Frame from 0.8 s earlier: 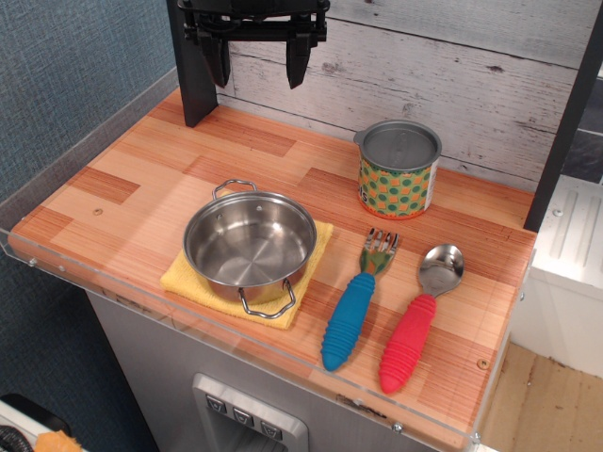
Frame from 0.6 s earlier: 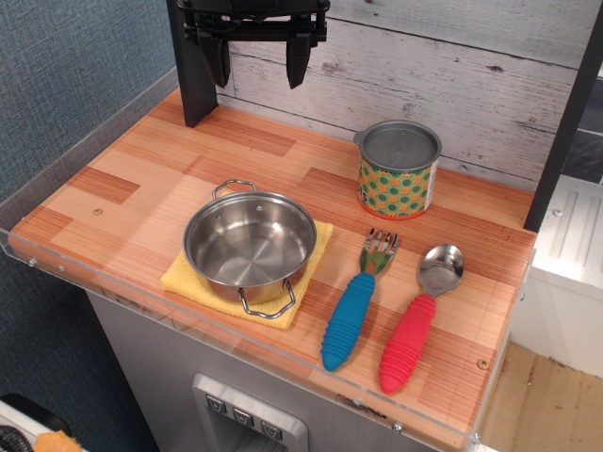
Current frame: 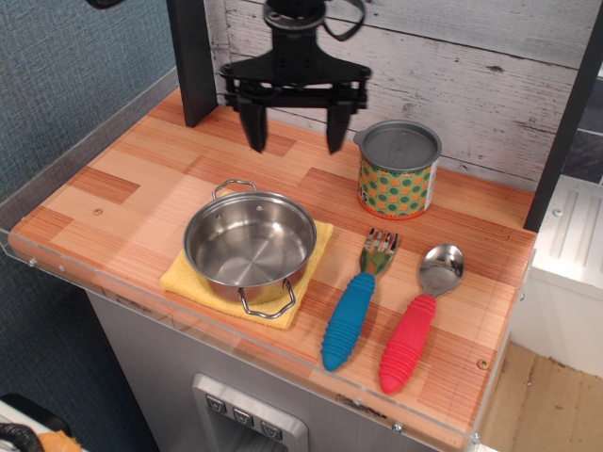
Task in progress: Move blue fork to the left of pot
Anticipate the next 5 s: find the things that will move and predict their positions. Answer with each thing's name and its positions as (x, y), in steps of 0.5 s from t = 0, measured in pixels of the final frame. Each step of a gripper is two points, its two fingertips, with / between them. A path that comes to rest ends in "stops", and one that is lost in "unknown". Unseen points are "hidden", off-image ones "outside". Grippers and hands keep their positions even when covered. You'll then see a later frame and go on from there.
blue-handled fork: (358, 299) (358, 299) (358, 299) (358, 299) (358, 299) (358, 299) (358, 299) (355, 295) (354, 281) (301, 236) (241, 200)
black robot gripper: (258, 152)/(334, 153) (296, 199)/(374, 210) (305, 225)/(378, 240) (313, 252)/(382, 270) (322, 278)/(385, 299) (323, 293)/(377, 314) (326, 312)/(367, 326) (326, 308)/(366, 321) (327, 294)/(367, 305) (275, 251)/(314, 261) (216, 213)/(254, 222)

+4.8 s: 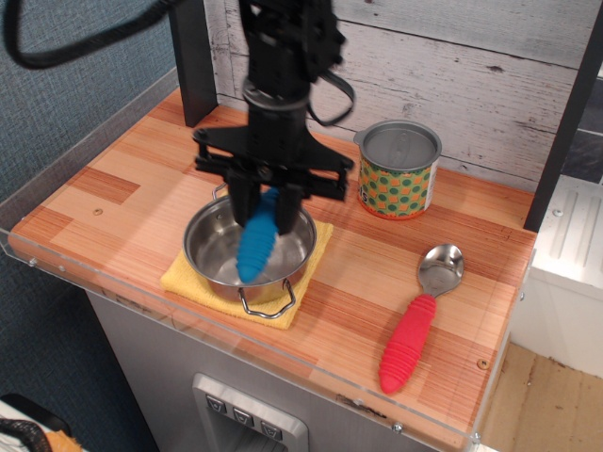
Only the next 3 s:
blue-handled fork: (269, 210) (200, 185) (157, 174) (150, 184) (155, 202) (157, 210) (157, 215)
black robot gripper: (243, 225)/(283, 234) (175, 195)/(210, 204) (131, 181)/(163, 191) (123, 191)/(153, 204) (129, 211)/(155, 223) (121, 216)/(163, 233) (117, 218)/(168, 238)

